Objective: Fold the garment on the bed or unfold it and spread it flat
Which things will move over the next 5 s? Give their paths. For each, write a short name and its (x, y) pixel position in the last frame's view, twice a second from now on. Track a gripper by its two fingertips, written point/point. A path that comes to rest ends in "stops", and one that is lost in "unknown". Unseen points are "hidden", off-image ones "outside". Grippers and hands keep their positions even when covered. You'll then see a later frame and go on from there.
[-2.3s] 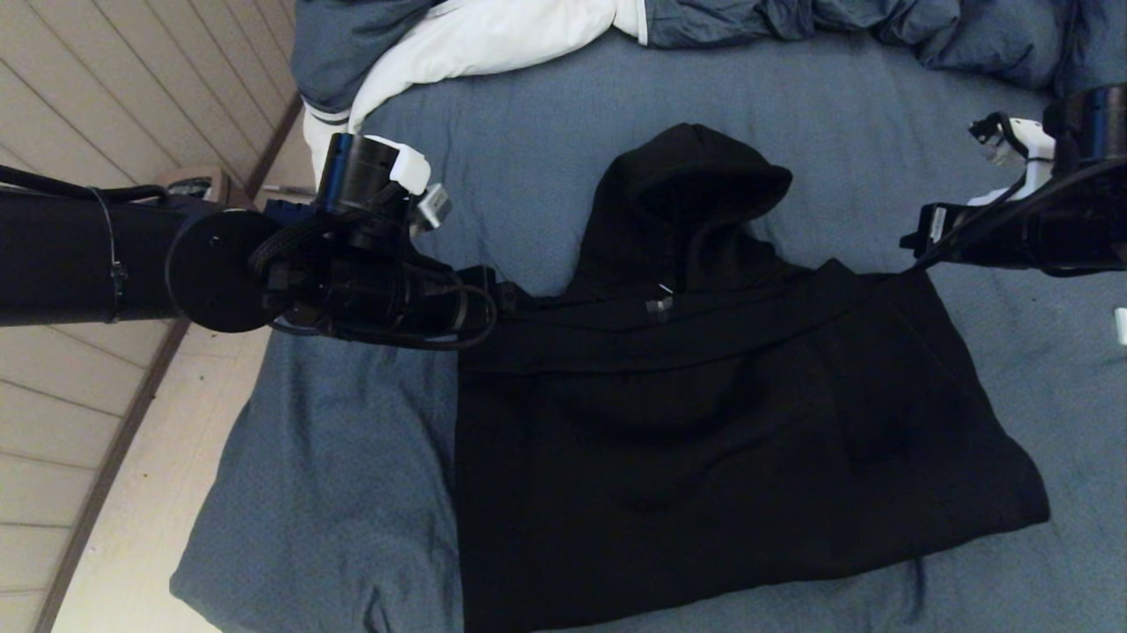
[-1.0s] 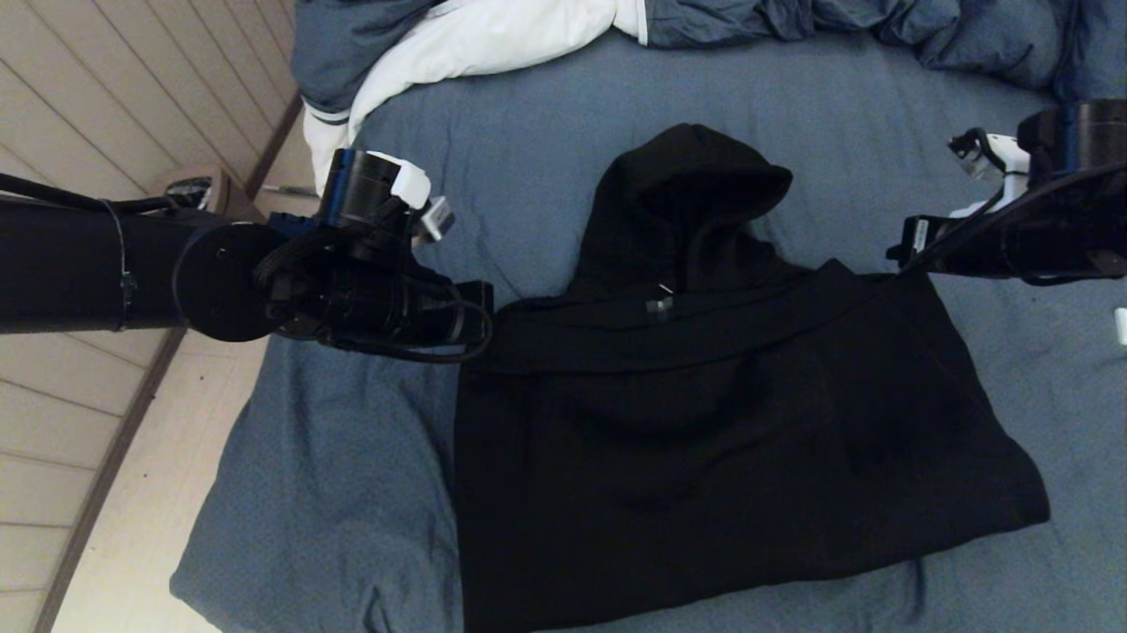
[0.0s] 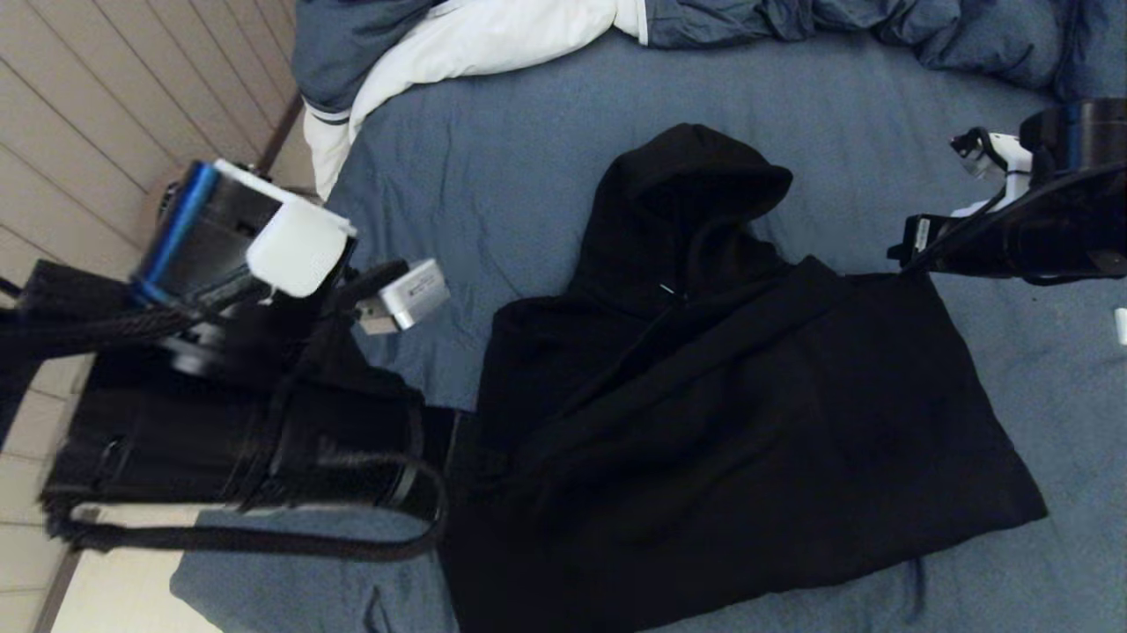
black hoodie: (718, 411) (720, 414) (722, 417) (722, 417) (722, 417) (722, 417) (722, 417) (722, 417) (723, 420) (725, 427) (728, 432)
robot's left gripper: (502, 463)/(504, 463) (482, 563)/(484, 564) (502, 559)/(504, 560) (521, 548)/(524, 549) (526, 542)/(528, 543) (528, 544)/(530, 545) (534, 540)/(536, 540) (537, 532)/(539, 533) (474, 554)/(476, 555) (459, 557)/(461, 558) outside
robot's right gripper: (899, 253)/(902, 254) (893, 258)/(895, 258) (852, 251)/(854, 252) (803, 286)/(805, 286) (778, 299)/(820, 294) (773, 312)/(817, 304) (788, 316)/(790, 316) (791, 311)/(793, 310) (873, 320)/(875, 319) (1041, 521)/(1043, 519) outside

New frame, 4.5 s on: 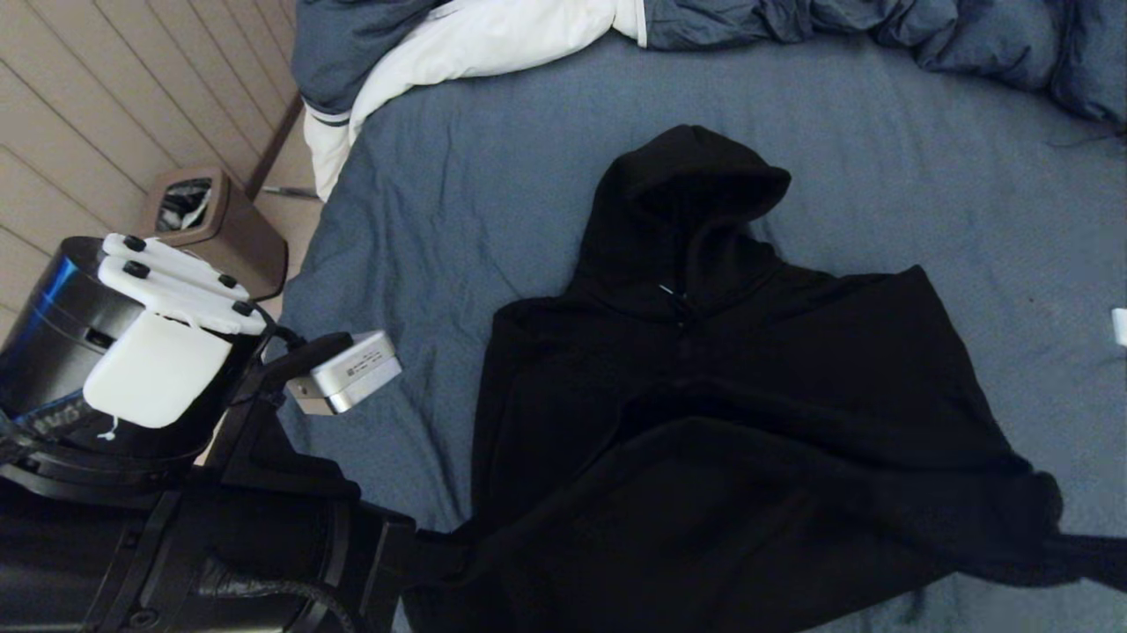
robot's left gripper: (459, 559)/(461, 560) outside (413, 623)/outside (401, 600)/outside (401, 589)/outside (401, 584)/outside (430, 467)/(517, 482) (489, 380)/(491, 380) (481, 324)/(494, 322) (467, 297)/(514, 286) (458, 289)/(518, 276)
robot's right gripper: (1053, 543)/(1055, 541) outside outside outside outside outside (1080, 626)/outside (990, 418)/(993, 418) (947, 347)/(949, 348) (945, 312)/(947, 312) (948, 296)/(950, 297)

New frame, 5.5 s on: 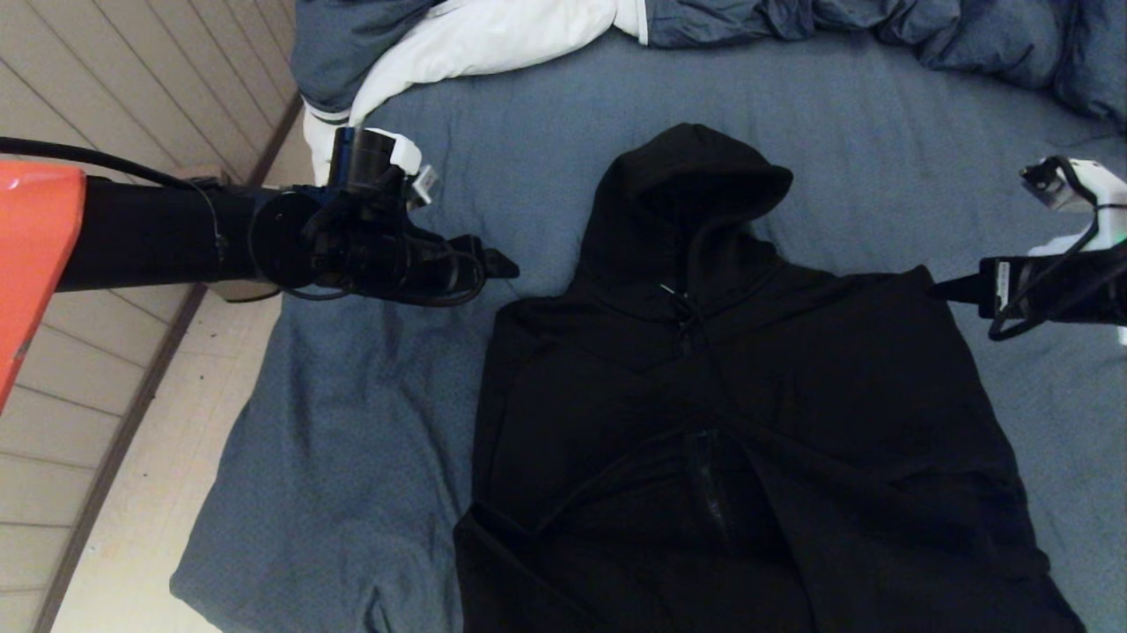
black hoodie: (733, 441) (733, 441) (733, 441) (733, 441) (733, 441) (733, 440) (733, 434) (734, 429) (725, 397) (711, 352) (699, 320)
robot's left gripper: (456, 288)/(521, 274) (461, 297)/(526, 283) (466, 290)/(533, 274) (488, 330)/(557, 327) (498, 344)/(565, 353) (515, 349)/(563, 355) (541, 353)/(543, 353) (540, 314)/(543, 314) (507, 263)/(509, 262) (501, 226)/(504, 226) (504, 225)/(506, 225)
robot's right gripper: (936, 293)/(984, 293) (904, 306)/(972, 307) (886, 321)/(960, 322) (882, 329)/(958, 331) (878, 332)/(954, 335) (880, 327)/(941, 328) (904, 327)/(908, 327) (900, 310)/(905, 310) (898, 262)/(902, 262) (891, 228)/(896, 229) (879, 211)/(884, 211)

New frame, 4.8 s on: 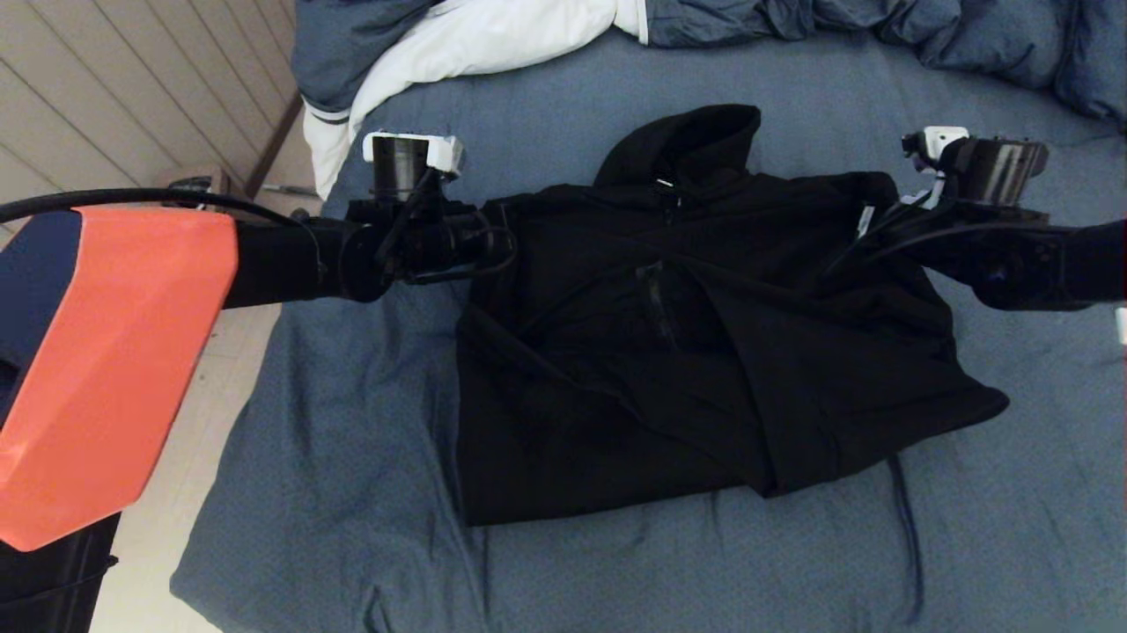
black hoodie: (703, 325) (691, 311) (681, 302) stops
robot's left gripper: (505, 229)/(507, 228) (495, 216)/(497, 216) (472, 209)/(474, 209) (464, 221)/(474, 219) (449, 218)/(492, 209) (439, 199)/(497, 186) (436, 172)/(475, 161) (456, 163)/(458, 162) (455, 160)/(457, 160) (486, 203)/(488, 202) (469, 246)/(470, 246)
robot's right gripper: (887, 211)/(892, 212) (880, 196)/(885, 196) (863, 188)/(868, 189) (856, 190)/(861, 191) (862, 186)/(867, 186) (871, 165)/(876, 165) (886, 147)/(892, 147) (861, 169)/(893, 169) (856, 154)/(925, 155) (863, 174)/(873, 173) (863, 184)/(866, 184)

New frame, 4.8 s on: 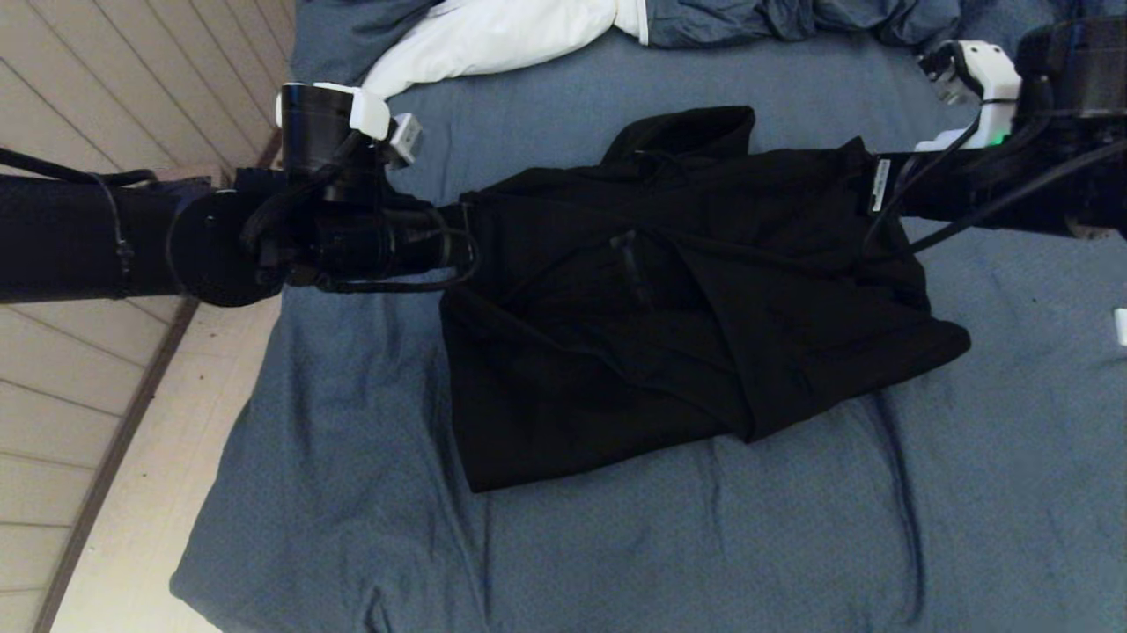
black hoodie: (683, 297) (683, 297) (683, 297) (683, 297) (683, 297) (682, 302) (679, 317) (689, 347) (699, 377) (706, 398) (706, 400)
robot's left gripper: (482, 242)/(483, 242) (438, 284)/(440, 283) (413, 300)/(464, 294) (444, 299)/(511, 292) (459, 303)/(501, 298) (480, 315)/(482, 315) (503, 445)/(505, 446) (546, 629)/(548, 631) outside outside outside
robot's right gripper: (859, 181)/(862, 181) (859, 193)/(864, 193) (808, 207)/(864, 203) (780, 214)/(854, 207) (769, 217)/(849, 209) (764, 203)/(846, 196) (763, 207)/(846, 199) (761, 211)/(844, 203) (711, 222)/(790, 219) (707, 278)/(787, 266) (711, 269)/(793, 258)

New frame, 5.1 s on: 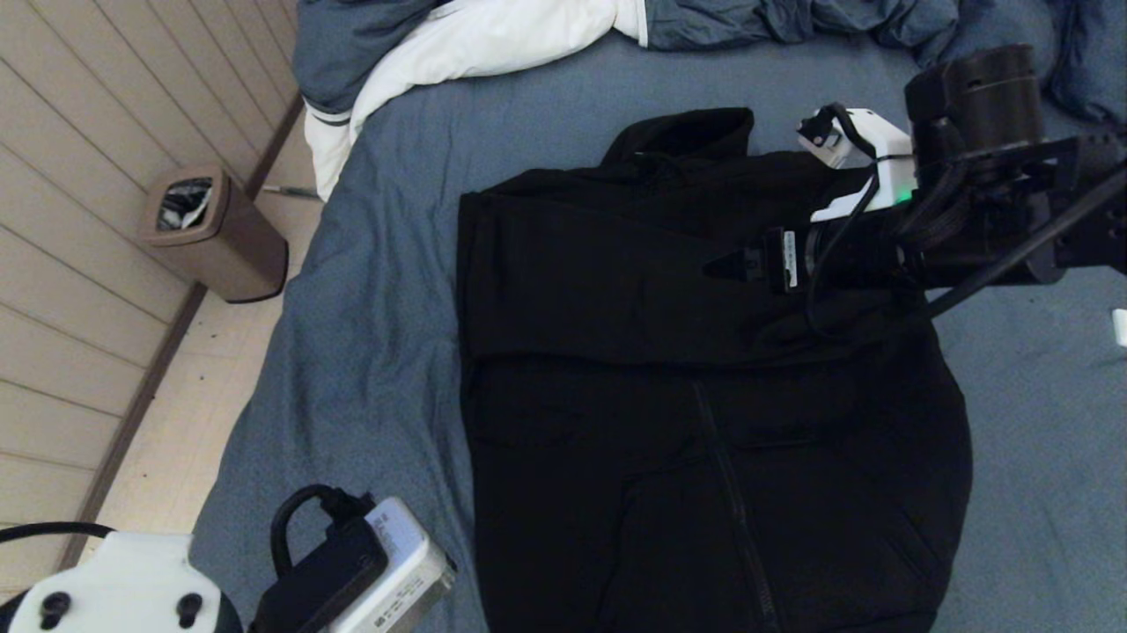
robot's left gripper: outside (478, 460)/(562, 490) (530, 435)/(611, 453) (569, 401)/(655, 416) (599, 344)/(639, 345) (639, 321)/(640, 321) (669, 348)/(671, 348) (677, 335)/(679, 336) stops
robot's right gripper: (713, 266)/(795, 254) (762, 251)/(847, 243) (903, 258)/(996, 277) (925, 285)/(1011, 313) (947, 296)/(983, 305) (933, 286)/(936, 287) (867, 272)/(877, 273) (820, 276)/(870, 277) (793, 298)/(856, 297) (799, 304)/(814, 304) (815, 270)/(817, 270)

